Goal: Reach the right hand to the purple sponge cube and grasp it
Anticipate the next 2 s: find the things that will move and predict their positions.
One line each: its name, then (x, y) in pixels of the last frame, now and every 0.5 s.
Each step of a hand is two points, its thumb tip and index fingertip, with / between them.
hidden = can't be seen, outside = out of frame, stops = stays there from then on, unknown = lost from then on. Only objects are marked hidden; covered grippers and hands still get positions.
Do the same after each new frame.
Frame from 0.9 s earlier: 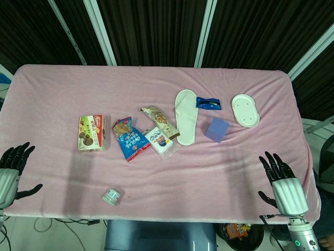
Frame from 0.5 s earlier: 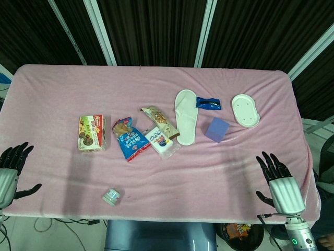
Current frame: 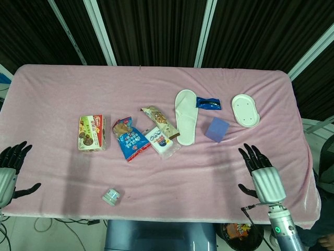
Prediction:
right hand: (239, 185)/(239, 149) (211, 157)/(208, 123) (198, 139)/(195, 106) (212, 140)/(210, 111) (208, 139)/(208, 116)

